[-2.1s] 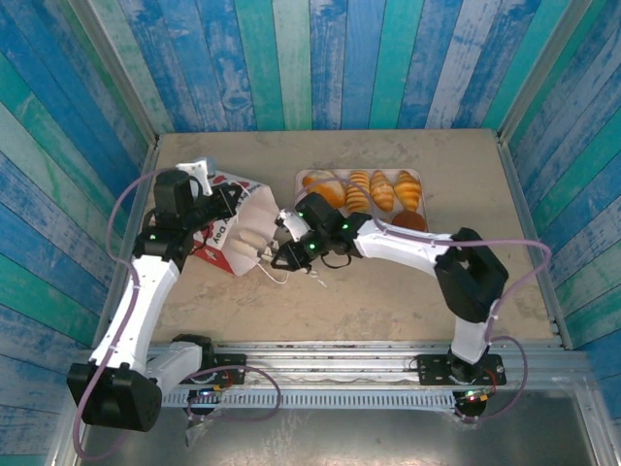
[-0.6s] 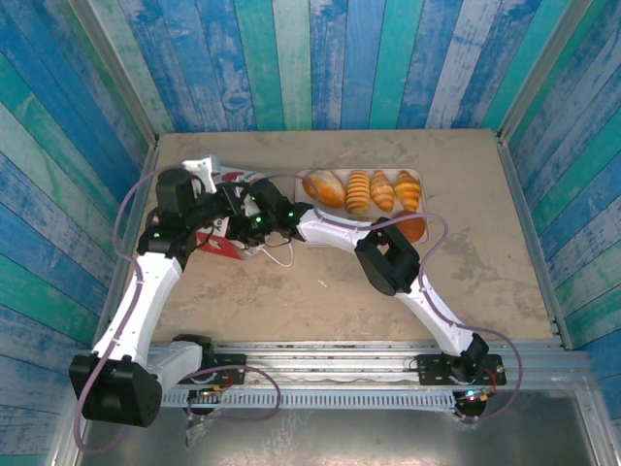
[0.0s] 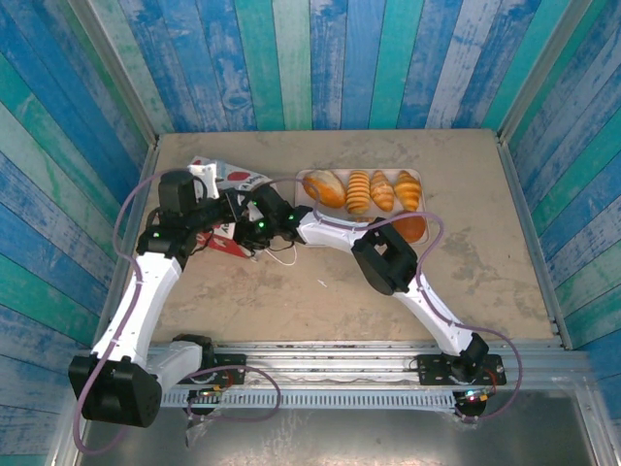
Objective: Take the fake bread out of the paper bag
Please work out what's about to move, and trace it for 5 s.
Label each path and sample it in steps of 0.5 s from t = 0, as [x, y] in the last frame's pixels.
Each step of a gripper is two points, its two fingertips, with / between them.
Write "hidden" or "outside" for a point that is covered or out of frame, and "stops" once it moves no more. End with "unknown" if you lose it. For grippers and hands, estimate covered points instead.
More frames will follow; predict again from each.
red and white paper bag: [212, 206] [212, 202] [210, 206] [207, 213] [207, 211] [206, 212] [204, 217] [203, 225] [199, 229] [206, 236] [220, 245]
metal tongs with white tips: [231, 222] [227, 215] [228, 221] [240, 235] [230, 227] [222, 221] [223, 223] [225, 230] [242, 240] [256, 250] [269, 259]
robot's left gripper: [251, 195]/[251, 195] [253, 197]/[253, 197] [247, 193]/[247, 193] [233, 189]/[233, 189] [240, 190]/[240, 190] [247, 192]/[247, 192] [247, 192]/[247, 192] [237, 193]/[237, 193] [218, 188]/[218, 188] [226, 198]/[226, 198] [240, 216]/[240, 216]
robot's right gripper: [223, 241]/[237, 244] [216, 229]/[229, 234] [224, 236]/[231, 238] [241, 244]/[247, 245] [229, 235]/[241, 237] [217, 234]/[229, 236] [215, 239]/[223, 240] [221, 240]/[229, 241] [244, 250]/[250, 250] [256, 265]/[263, 262] [275, 272]/[282, 269]

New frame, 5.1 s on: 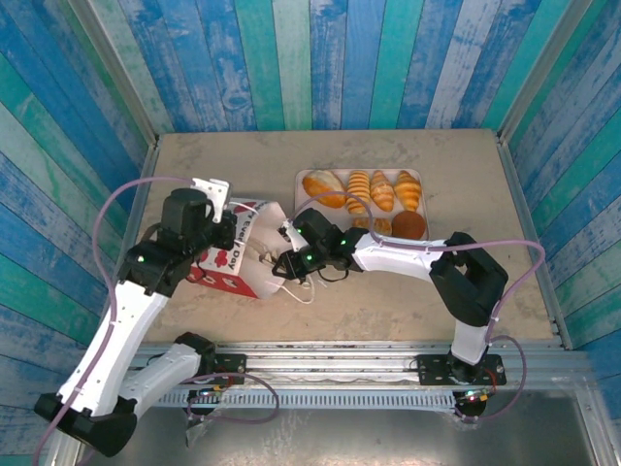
red and white paper bag: [223, 247] [220, 244] [212, 243] [201, 245] [205, 243] [203, 244] [204, 241] [204, 238] [207, 241] stops
metal tongs with white tips: [272, 261] [280, 263] [287, 268] [288, 267] [270, 268] [243, 264] [229, 260] [227, 258] [236, 256] [247, 256] [258, 255]
robot's left gripper: [230, 213]/[230, 213] [237, 214]/[237, 214] [206, 214]/[206, 214] [208, 217]/[208, 217] [229, 209]/[229, 209] [234, 205]/[234, 205] [241, 202]/[241, 202] [245, 206]/[245, 206] [242, 206]/[242, 206] [226, 206]/[226, 206] [224, 206]/[224, 206]
robot's right gripper: [275, 272]/[283, 269] [272, 280]/[283, 275] [293, 280]/[302, 275] [299, 279]/[307, 272] [276, 285]/[284, 277] [242, 277]/[252, 265] [232, 274]/[243, 259] [233, 271]/[244, 255] [236, 265]/[243, 257] [254, 269]/[260, 263] [259, 269]/[266, 263]

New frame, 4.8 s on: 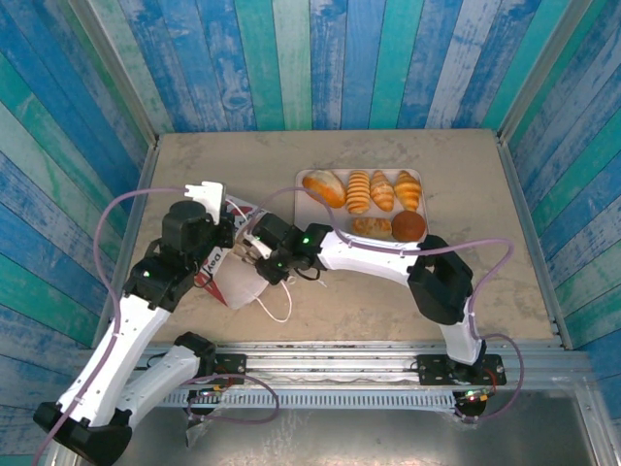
red and white paper bag: [213, 249] [204, 236] [203, 235] [202, 236] [204, 237] [203, 236] [202, 239] stops
orange triangular fake bread: hidden hidden hidden [223, 248] [229, 249] [234, 246] [232, 247] [230, 249] [228, 256] stops
metal tongs with white tips: [256, 259] [260, 249] [259, 260] [268, 252] [264, 251] [257, 258] [254, 259] [253, 260] [258, 255] [263, 251] [269, 250]
robot's left gripper: [225, 206]/[225, 206] [221, 207]/[221, 207] [224, 203]/[224, 203] [230, 204]/[230, 204] stops
robot's right gripper: [260, 272]/[267, 265] [263, 260]/[270, 257] [258, 268]/[263, 268] [271, 258]/[278, 259] [268, 260]/[278, 259] [262, 268]/[276, 262] [265, 271]/[279, 259] [260, 275]/[272, 264] [262, 269]/[270, 261] [273, 262]/[279, 255] [275, 258]/[280, 251]

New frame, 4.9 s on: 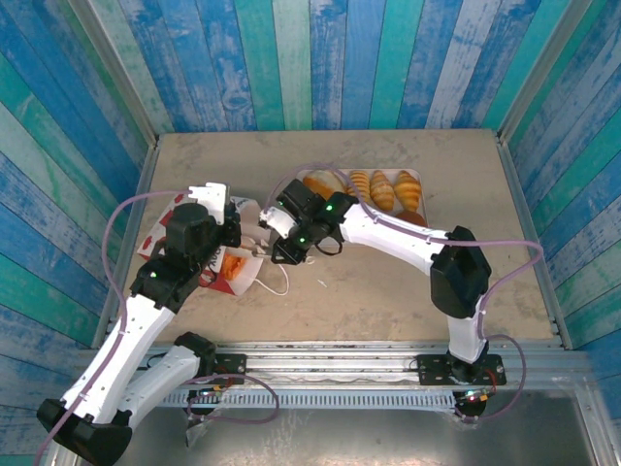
orange triangular fake bread: [230, 261] [234, 250] [239, 261] [238, 261] [230, 260] [227, 255] [236, 247] [260, 239] [290, 235] [309, 232] [313, 231]
metal tongs with white tips: [268, 251] [274, 242] [267, 255] [268, 258] [265, 259] [267, 254] [280, 248] [306, 243] [336, 241] [353, 237] [356, 234]
robot's right gripper: [274, 260]/[279, 253] [278, 251]/[283, 245] [274, 264]/[283, 256] [279, 270]/[290, 264] [271, 270]/[280, 267] [272, 267]/[278, 265] [282, 254]/[287, 252] [318, 257]/[322, 254] [349, 254]/[353, 251] [360, 246]/[365, 244] [361, 242]/[366, 241]

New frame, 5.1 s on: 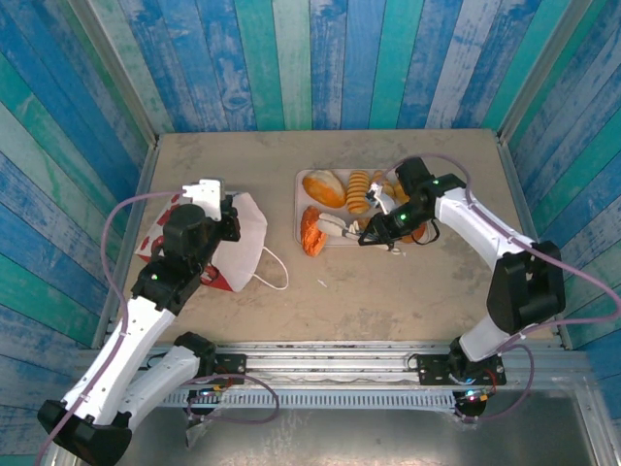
red and white paper bag: [204, 239] [204, 239] [204, 239] [204, 239] [204, 239] [204, 239] [204, 239] [204, 239] [205, 239] [211, 237] [220, 235]
metal tongs with white tips: [356, 233] [356, 233] [351, 227] [354, 219] [349, 225] [341, 234] [342, 238] [349, 237] [365, 219] [407, 209] [462, 212]
robot's left gripper: [231, 198]/[231, 198] [231, 198]/[231, 198] [231, 198]/[231, 198] [232, 198]/[232, 198] [232, 198]/[232, 198] [232, 198]/[232, 198] [231, 198]/[231, 198] [231, 199]/[231, 199] [232, 198]/[232, 198] [238, 195]/[238, 195] [242, 190]/[242, 190]
robot's right gripper: [361, 242]/[365, 241] [360, 242]/[365, 241] [358, 235]/[362, 234] [359, 229]/[369, 226] [338, 245]/[354, 235] [337, 247]/[352, 236] [349, 251]/[359, 239] [358, 249]/[365, 237] [361, 236]/[371, 223] [425, 197]/[441, 192] [455, 217]/[469, 221]

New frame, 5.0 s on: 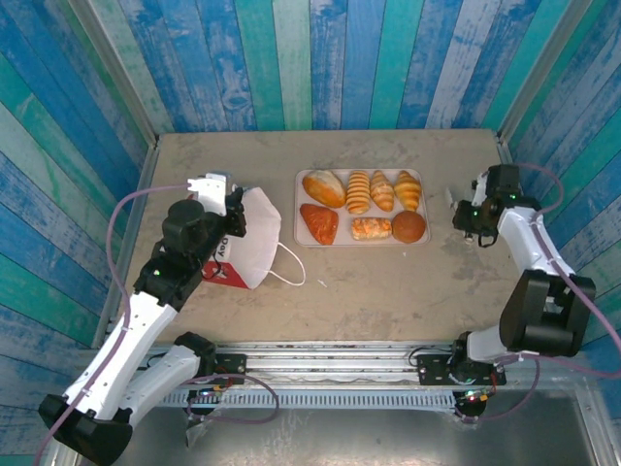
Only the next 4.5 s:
red and white paper bag: [220, 235] [220, 235] [220, 234] [221, 233] [221, 232] [222, 231] [223, 230] [221, 228] [227, 213] [236, 198]
robot's left gripper: [242, 190]/[242, 190] [241, 190]/[241, 190] [241, 189]/[241, 189] [240, 188]/[240, 188] [239, 187]/[239, 187] [238, 183]/[238, 183] [238, 182]/[238, 182] [238, 181]/[238, 181] [223, 163]/[223, 163] [219, 129]/[219, 129]
robot's right gripper: [454, 220]/[468, 223] [448, 226]/[463, 230] [447, 225]/[465, 228] [446, 225]/[472, 230] [457, 196]/[486, 204] [376, 203]/[391, 204] [306, 251]/[317, 249] [303, 262]/[306, 261] [291, 215]/[291, 215] [289, 168]/[289, 168]

